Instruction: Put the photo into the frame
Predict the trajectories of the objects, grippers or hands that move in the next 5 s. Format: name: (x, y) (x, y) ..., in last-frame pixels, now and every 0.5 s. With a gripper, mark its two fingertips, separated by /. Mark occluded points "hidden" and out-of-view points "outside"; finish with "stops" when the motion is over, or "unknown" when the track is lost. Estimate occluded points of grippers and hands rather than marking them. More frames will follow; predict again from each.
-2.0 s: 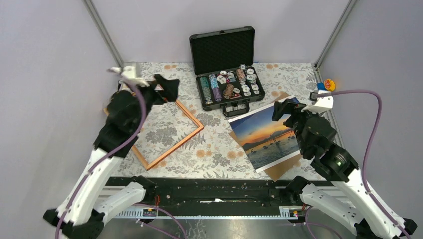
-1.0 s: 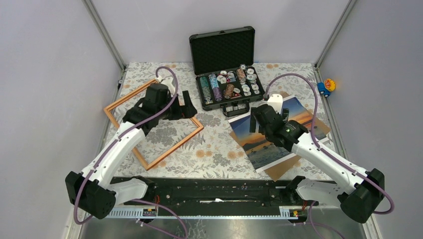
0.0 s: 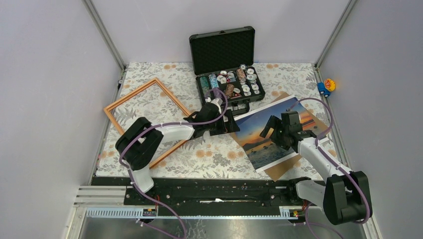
clear plastic sheet: (278, 132) (278, 132) (278, 132) (278, 132) (278, 132) (278, 133) (278, 133) (278, 133) (278, 130) (270, 115) (229, 100)
robot's left gripper: (225, 132)/(239, 129) (226, 128)/(240, 124) (231, 125)/(245, 122) (233, 129)/(246, 126) (231, 133)/(244, 130) (235, 139)/(245, 134) (241, 138)/(247, 134) (241, 141)/(244, 139) (247, 135)/(247, 135) (244, 124)/(244, 124) (202, 115)/(202, 115)
robot's right gripper: (261, 135)/(276, 143) (260, 137)/(275, 146) (260, 136)/(275, 145) (259, 133)/(273, 142) (258, 133)/(272, 142) (259, 132)/(273, 141) (258, 132)/(272, 141) (259, 132)/(272, 141) (262, 134)/(276, 144) (268, 116)/(285, 124) (255, 128)/(268, 135)

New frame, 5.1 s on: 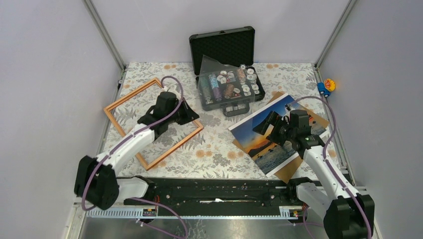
clear plastic sheet: (223, 98) (218, 100) (217, 103) (216, 104) (216, 105) (212, 101) (197, 94) (187, 93) (190, 95) (194, 99) (198, 105)
robot's left gripper: (199, 116)/(199, 116) (190, 122)/(190, 122) (189, 127)/(189, 127) (189, 128)/(189, 128) (189, 126)/(189, 126) (174, 136)/(185, 126) (151, 122)/(164, 111) (152, 121)/(165, 109) (153, 120)/(167, 109) (166, 127)/(180, 116) (176, 134)/(187, 123)
robot's right gripper: (253, 129)/(266, 137) (244, 128)/(254, 135) (240, 121)/(244, 129) (241, 124)/(241, 131) (243, 124)/(243, 127) (238, 119)/(238, 119) (216, 122)/(216, 122) (216, 125)/(216, 125) (220, 124)/(220, 124) (225, 125)/(225, 125) (231, 122)/(232, 123)

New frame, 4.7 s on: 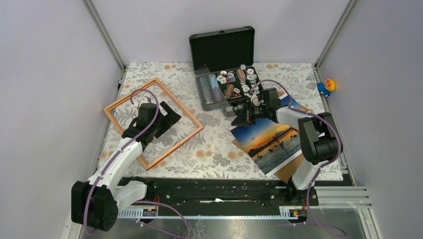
clear plastic sheet: (198, 104) (198, 106) (197, 106) (196, 106) (184, 113) (168, 119) (159, 121) (156, 121) (154, 121) stops
robot's left gripper: (167, 128)/(180, 117) (179, 136)/(189, 125) (180, 136)/(189, 125) (172, 120)/(184, 110) (154, 106)/(169, 98) (153, 107)/(169, 99) (163, 105)/(180, 100) (172, 102)/(189, 101) (167, 103)/(185, 102) (164, 102)/(183, 100) (164, 102)/(182, 100)
robot's right gripper: (231, 124)/(231, 124) (231, 123)/(233, 126) (225, 121)/(226, 125) (224, 122)/(224, 122) (216, 121)/(216, 121) (198, 122)/(198, 122) (192, 124)/(192, 124) (190, 120)/(190, 120) (184, 117)/(184, 117) stops

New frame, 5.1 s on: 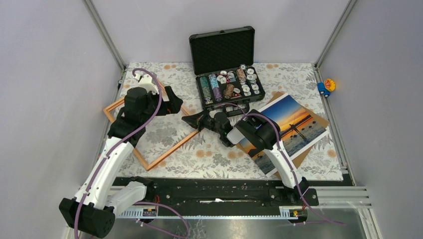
clear plastic sheet: (153, 122) (152, 122) (152, 123) (152, 123) (152, 123) (152, 123) (152, 123) (153, 123) (154, 122) (162, 118) (186, 108)
robot's left gripper: (164, 102)/(182, 100) (163, 102)/(181, 100) (162, 102)/(180, 100) (162, 102)/(180, 100) (162, 99)/(179, 97) (160, 97)/(177, 95) (161, 100)/(179, 99) (162, 102)/(179, 100) (161, 102)/(179, 101) (162, 104)/(179, 102) (164, 112)/(180, 104)
robot's right gripper: (182, 117)/(182, 117) (182, 118)/(182, 119) (178, 117)/(180, 122) (177, 119)/(179, 123) (179, 121)/(181, 124) (181, 121)/(188, 129) (187, 121)/(191, 126) (187, 122)/(187, 123) (189, 121)/(189, 121) (195, 116)/(195, 116) (219, 105)/(219, 105)

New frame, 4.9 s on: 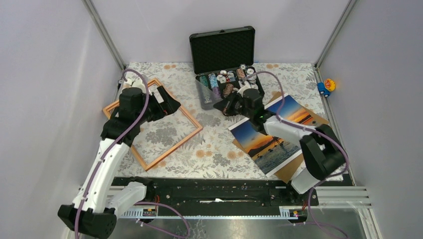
wooden picture frame: (153, 123) (153, 123) (153, 123) (168, 126) (170, 127) stops
clear plastic sheet: (182, 109) (219, 98) (236, 87) (253, 81) (230, 85) (205, 90) (186, 99) (179, 117) (175, 127) (173, 128) (171, 128)
robot's left gripper: (163, 110)/(179, 103) (171, 129)/(183, 115) (186, 134)/(198, 123) (210, 131)/(222, 123) (209, 125)/(223, 120) (178, 101)/(195, 101) (168, 102)/(186, 103) (172, 109)/(190, 111) (176, 109)/(194, 112) (178, 109)/(196, 113) (180, 108)/(196, 112)
robot's right gripper: (214, 105)/(214, 105) (250, 103)/(250, 103) (265, 92)/(265, 92) (273, 83)/(273, 83) (268, 82)/(268, 82) (243, 73)/(243, 73) (213, 104)/(213, 104) (217, 124)/(217, 124) (209, 125)/(209, 125) (209, 126)/(212, 131) (204, 130)/(207, 136)

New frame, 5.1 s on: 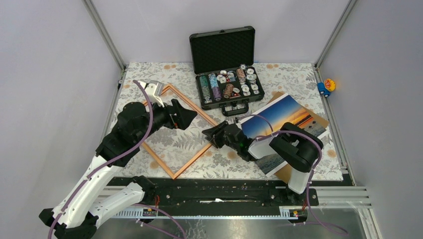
robot's left gripper: (179, 108)/(196, 112) (178, 108)/(195, 112) (178, 108)/(195, 112) (178, 107)/(195, 112) (178, 107)/(195, 111) (178, 107)/(195, 111) (178, 117)/(196, 118) (169, 130)/(186, 123) stops
robot's right gripper: (203, 131)/(206, 136) (199, 135)/(200, 136) (199, 131)/(199, 131) (198, 129)/(198, 129) (198, 129)/(198, 129) (197, 130)/(197, 130) (198, 135)/(200, 140) (194, 135)/(194, 135) stops

